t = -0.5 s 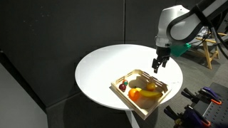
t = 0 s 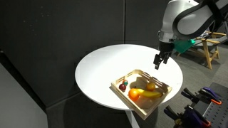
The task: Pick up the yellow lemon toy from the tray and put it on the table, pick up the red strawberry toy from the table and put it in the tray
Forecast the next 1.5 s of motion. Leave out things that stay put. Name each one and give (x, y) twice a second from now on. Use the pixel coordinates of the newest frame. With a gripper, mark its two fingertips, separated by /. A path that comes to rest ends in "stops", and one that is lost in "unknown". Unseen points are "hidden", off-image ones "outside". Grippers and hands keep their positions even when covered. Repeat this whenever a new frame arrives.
gripper: (165, 63)/(157, 68) (169, 62)/(161, 67) (175, 59)/(168, 64) (179, 56)/(171, 62)

